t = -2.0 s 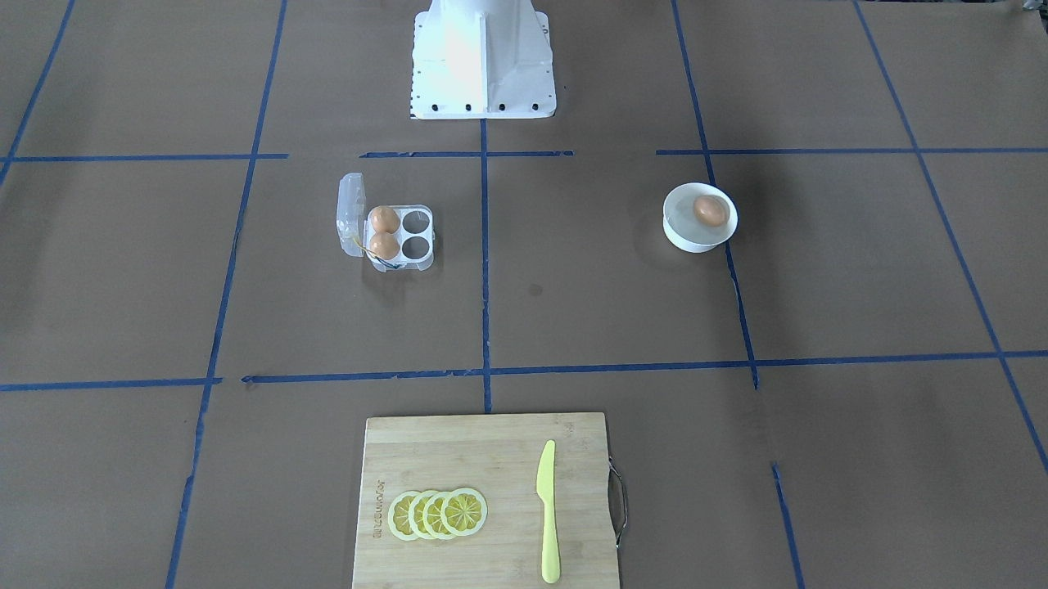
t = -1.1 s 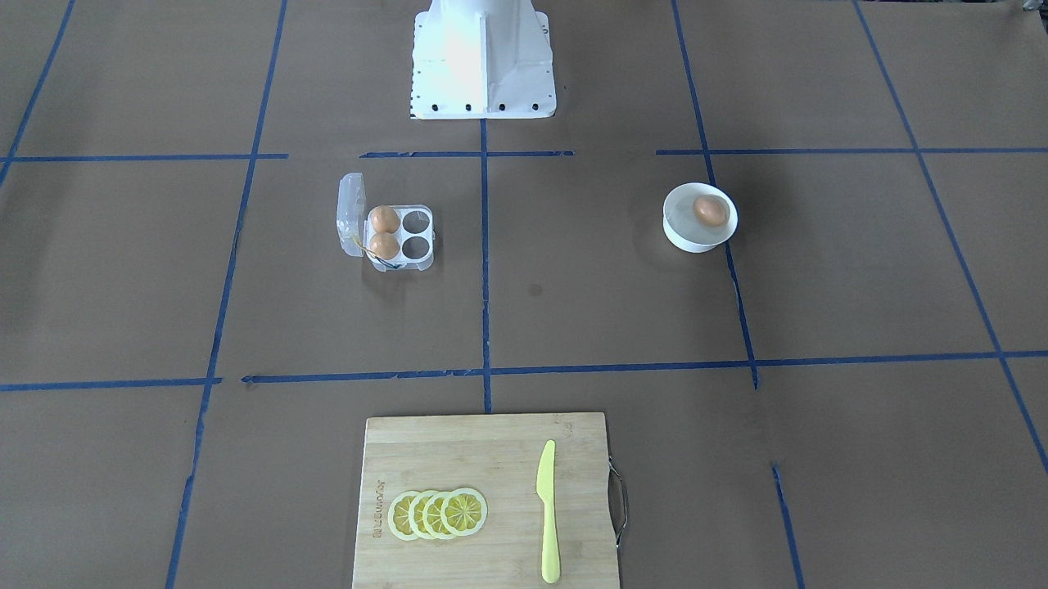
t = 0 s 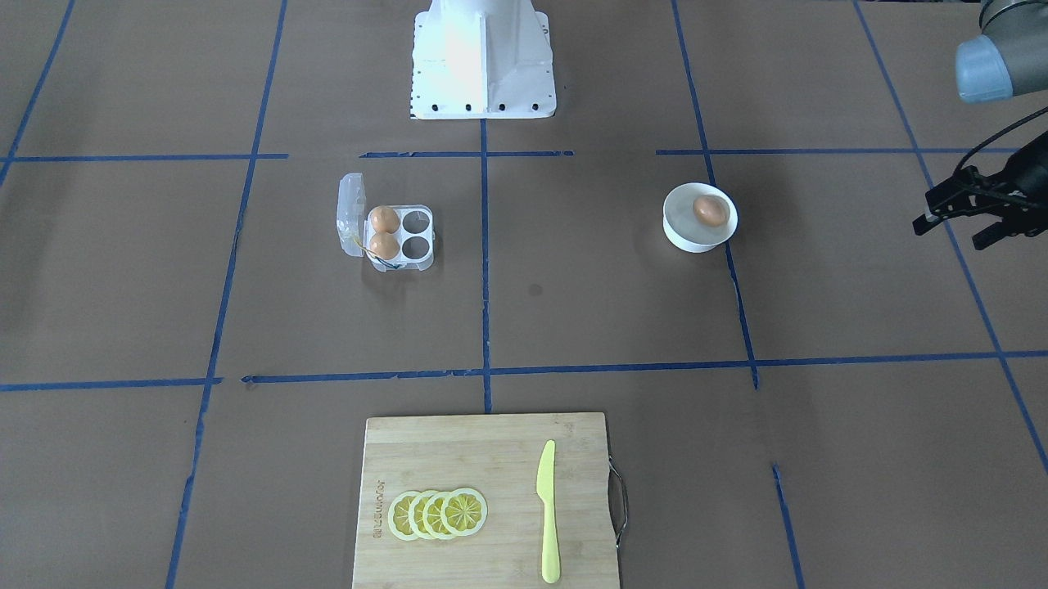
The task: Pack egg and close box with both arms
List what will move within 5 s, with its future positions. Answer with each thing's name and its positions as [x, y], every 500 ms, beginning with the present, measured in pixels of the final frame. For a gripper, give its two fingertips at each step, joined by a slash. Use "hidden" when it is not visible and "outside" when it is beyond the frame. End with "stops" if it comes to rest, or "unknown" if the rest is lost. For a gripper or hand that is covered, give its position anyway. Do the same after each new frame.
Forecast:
robot's left gripper: [975, 244]/[919, 230] [882, 240]/[829, 236] [821, 242]/[769, 242] [776, 234]/[724, 236] [766, 245]/[712, 248] [747, 242]/[693, 243] [730, 233]/[677, 231] [730, 229]/[681, 229] [740, 218]/[690, 226] [732, 211]/[685, 222] [726, 207]/[682, 219]

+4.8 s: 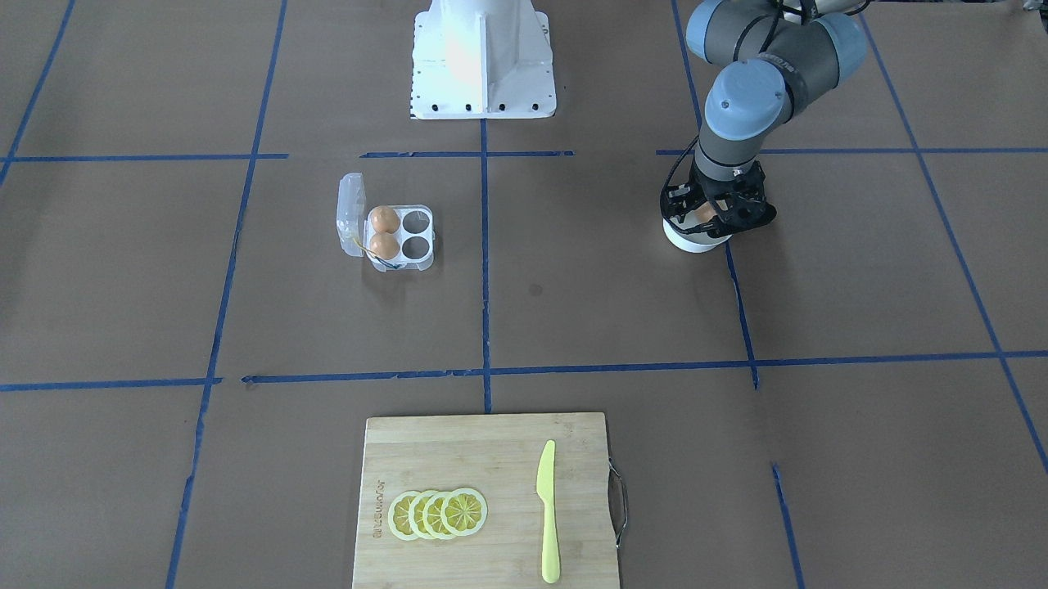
brown egg: [711, 209] [711, 209] [711, 209] [711, 209] [711, 208] [705, 202] [653, 205] [600, 209] [550, 211] [506, 210] [463, 210]
robot's left gripper: [727, 207]/[681, 219] [726, 207]/[682, 220] [725, 207]/[682, 219] [724, 209]/[684, 220] [721, 203]/[695, 212] [716, 196]/[690, 205] [691, 200]/[663, 208] [633, 202]/[603, 207] [559, 214]/[529, 212] [498, 217]/[469, 209] [461, 217]/[434, 207]

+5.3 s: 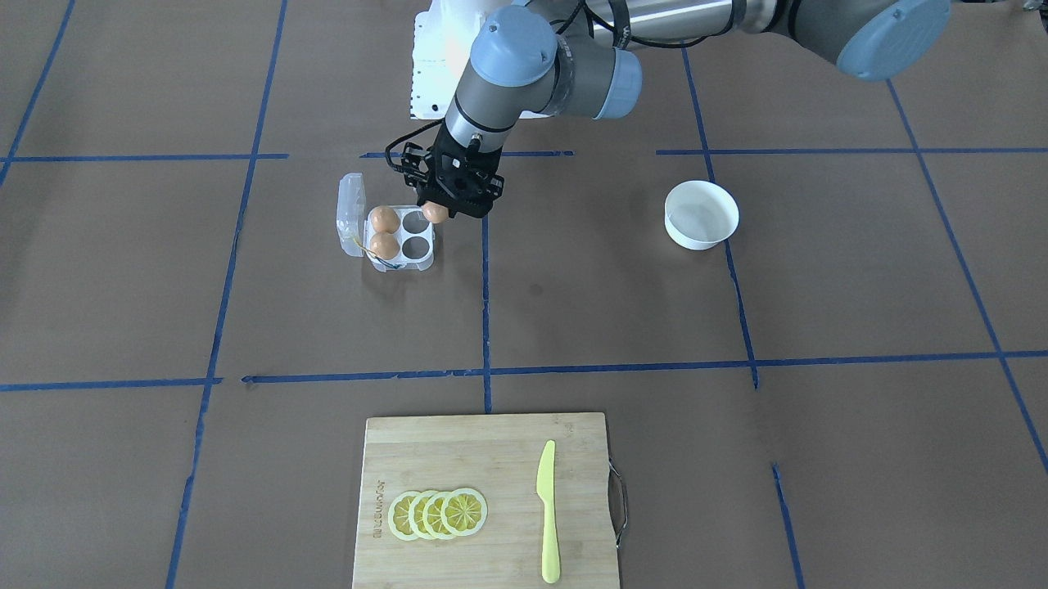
brown egg: [436, 209] [428, 212] [421, 214] [416, 219] [416, 231] [416, 243] stops
robot's left gripper: [450, 216]/[423, 206] [435, 217]/[407, 207] [431, 219]/[404, 210] [429, 223]/[401, 213] [430, 227]/[403, 217] [431, 231]/[394, 217] [437, 230]/[386, 211] [469, 235]/[415, 213] [571, 261]/[517, 237] [680, 284]/[626, 261] [753, 290]/[698, 270]
robot's right gripper: outside outside outside outside outside outside outside outside outside outside [97, 270]/[34, 292]

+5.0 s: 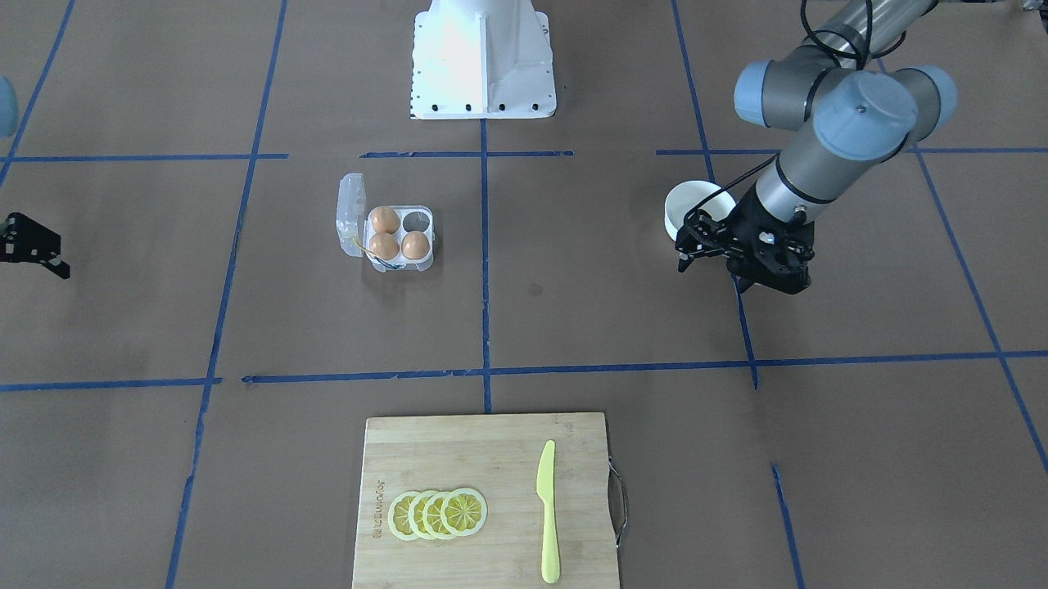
robot's left gripper: [760, 290]/[704, 270] [835, 290]/[778, 271] [853, 288]/[796, 271] [853, 288]/[796, 271] [853, 288]/[797, 271] [866, 292]/[809, 275] [941, 303]/[880, 286] [1034, 289]/[970, 272] outside/[988, 231] [1045, 236]/[988, 220] [1045, 240]/[987, 224]
robot's right gripper: [107, 267]/[44, 289] [233, 239]/[176, 254] [311, 233]/[257, 245] [382, 216]/[328, 226] [394, 215]/[338, 224] [334, 243]/[276, 249] [222, 267]/[158, 276] [107, 301]/[36, 311] [13, 327]/outside outside outside

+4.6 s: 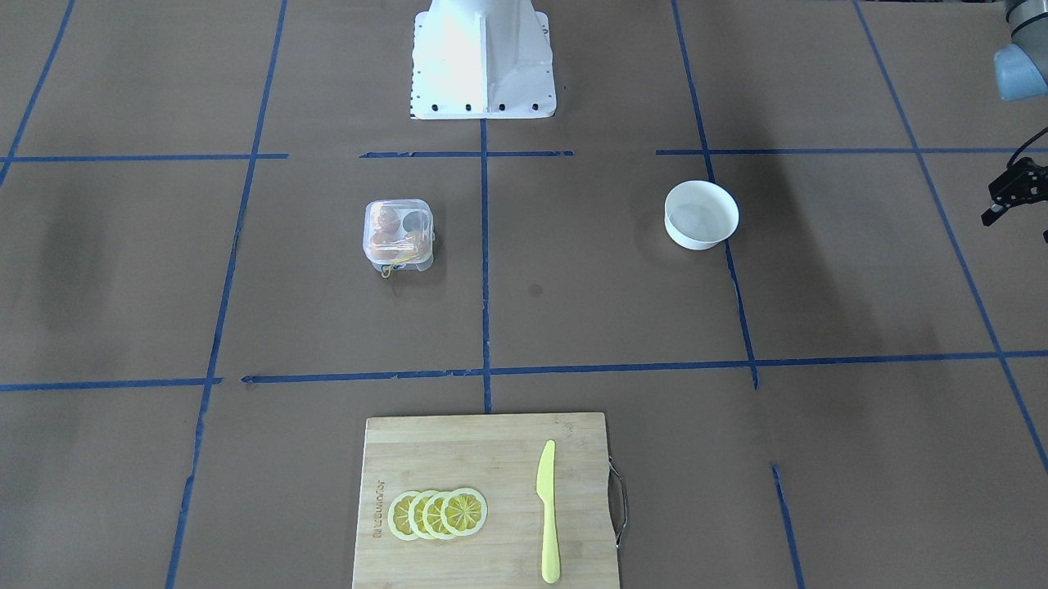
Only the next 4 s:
robot's left gripper: [1045, 238]/[987, 221] [1046, 241]/[987, 225] [1046, 244]/[987, 227] [1046, 246]/[987, 229] [1046, 246]/[987, 229] [1046, 246]/[987, 229] [1044, 246]/[988, 237] [1038, 258]/[985, 253] [1033, 258]/[980, 251]

